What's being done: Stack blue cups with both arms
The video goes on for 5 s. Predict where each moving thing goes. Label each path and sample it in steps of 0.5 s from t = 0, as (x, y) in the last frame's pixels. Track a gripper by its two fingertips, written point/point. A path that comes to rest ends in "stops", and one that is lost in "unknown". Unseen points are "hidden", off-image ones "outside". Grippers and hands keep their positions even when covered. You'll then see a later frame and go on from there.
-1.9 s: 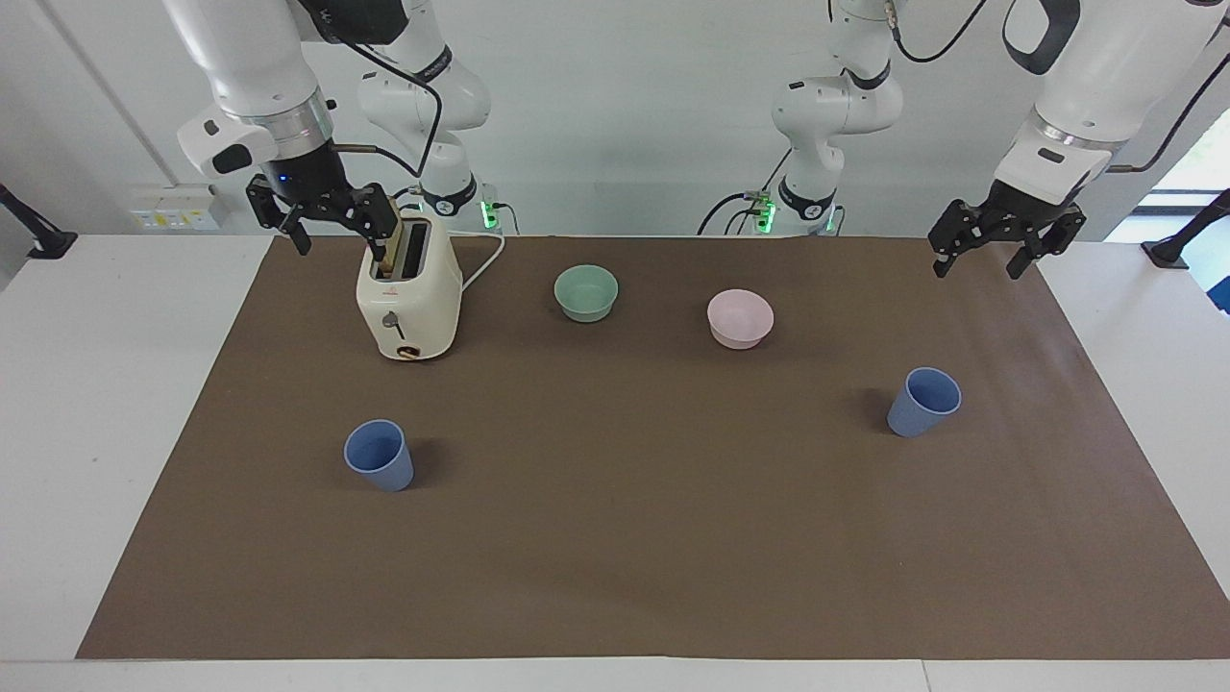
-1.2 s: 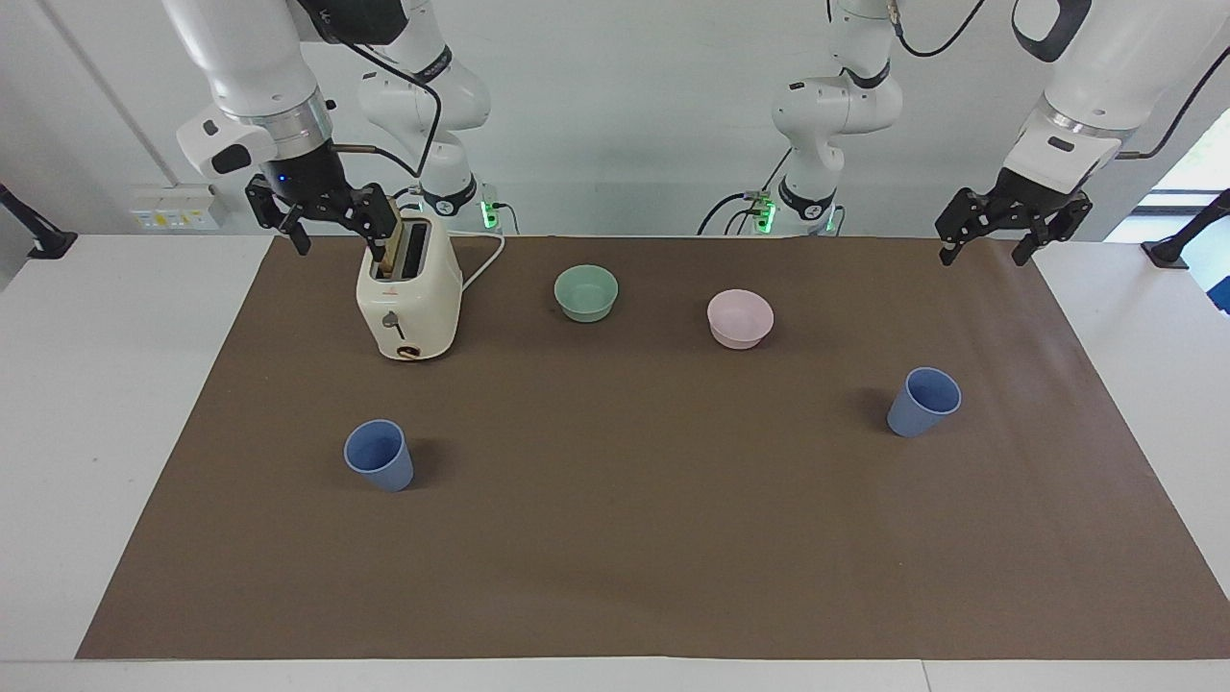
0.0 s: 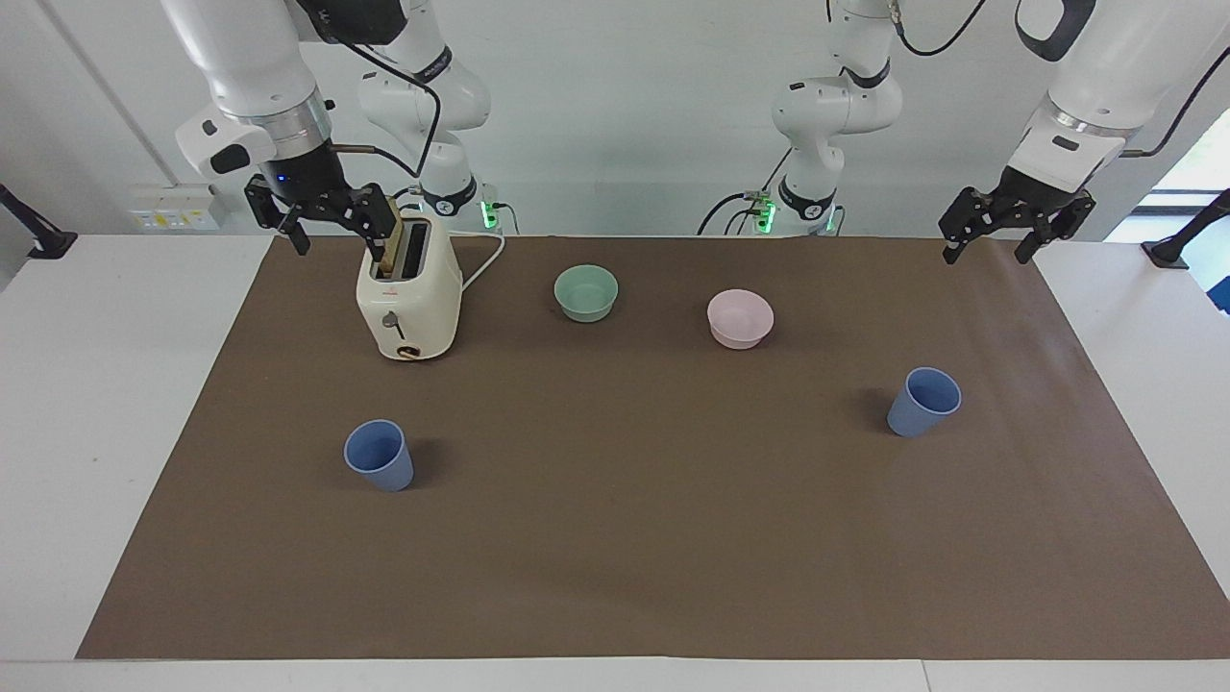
robot's left gripper: (953, 259)/(1020, 258) (952, 259)/(1019, 258) (947, 259)/(1013, 259) (945, 260)/(1011, 260) (952, 275)/(1015, 273) (986, 333)/(1040, 323) (958, 384)/(1004, 370) (939, 393)/(983, 381) (930, 397)/(964, 388) (945, 397)/(948, 396) (950, 403)/(952, 403)

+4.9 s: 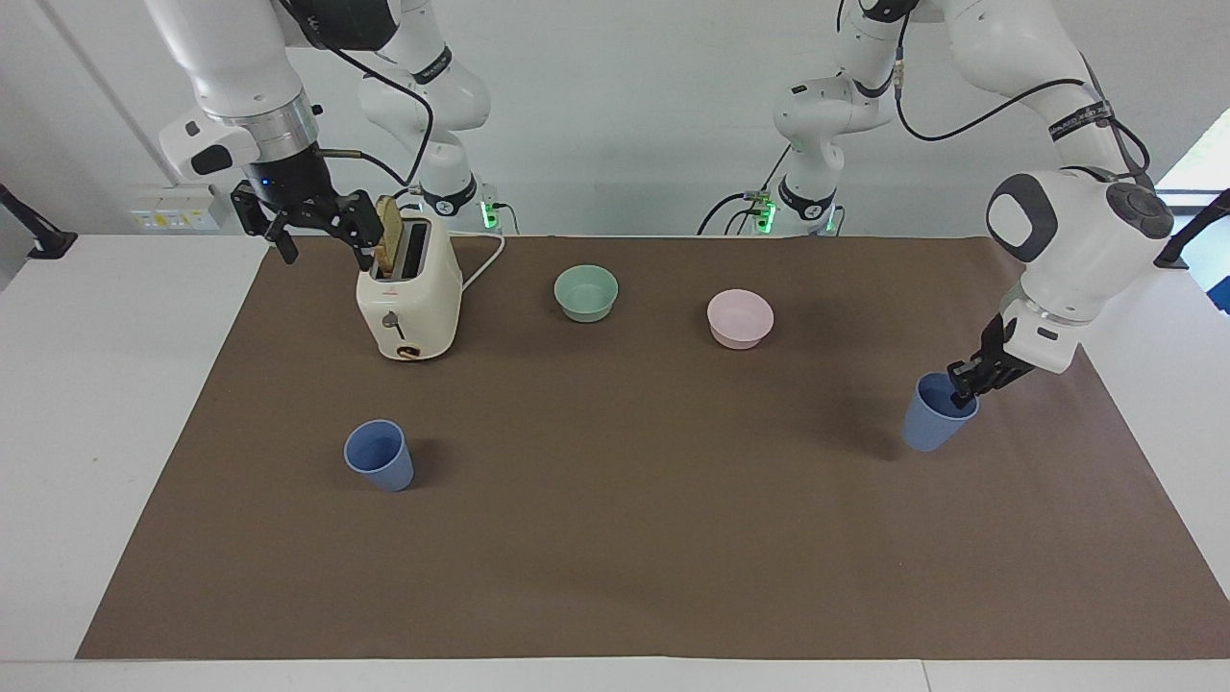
blue cup: (938, 413) (845, 411) (752, 405) (671, 399) (655, 399) stops
blue cup: (379, 454) (379, 454) (379, 454) (379, 454) (379, 454) (379, 454) (379, 454) (379, 454) (377, 454) (378, 443) (420, 390)
robot's left gripper: (960, 404)/(962, 403) (871, 400)/(873, 400) (738, 384)/(740, 384) (690, 389)/(692, 388) (674, 390)/(676, 389) (661, 396)/(677, 391) (706, 401)/(756, 387) (799, 359)/(857, 351) (862, 318)/(924, 316) (905, 294)/(970, 293) (932, 286)/(998, 287)
robot's right gripper: (296, 259)/(365, 266) (296, 260)/(365, 267) (293, 263)/(363, 270) (294, 281)/(364, 287) (304, 359)/(371, 364) (310, 427)/(372, 431) (308, 435)/(367, 440) (312, 437)/(368, 441) (327, 443)/(360, 446) (340, 445)/(343, 445) (384, 373)/(388, 373)

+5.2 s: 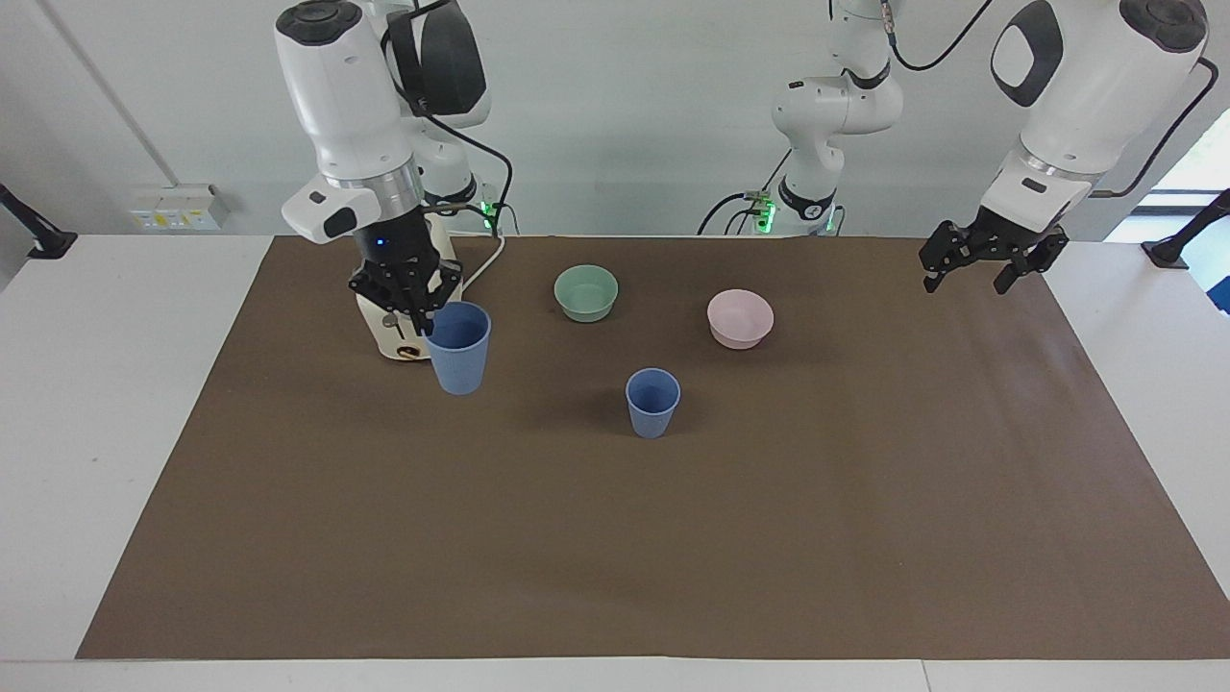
blue cup: (457, 348) (538, 331) (609, 328) (646, 337) (650, 367) (655, 368) (657, 379) (655, 387) stops
robot's left gripper: (933, 288)/(999, 288) (942, 280)/(1006, 280) (949, 239)/(1016, 240) stops
robot's right gripper: (426, 331)/(429, 331) (508, 316)/(511, 316) (588, 308)/(591, 308) (617, 324)/(621, 324) (620, 354)/(623, 354) (626, 355)/(629, 355) (630, 368)/(633, 369) (629, 376)/(632, 376) (625, 376)/(629, 376) (602, 370)/(648, 372) (439, 297)/(505, 305)

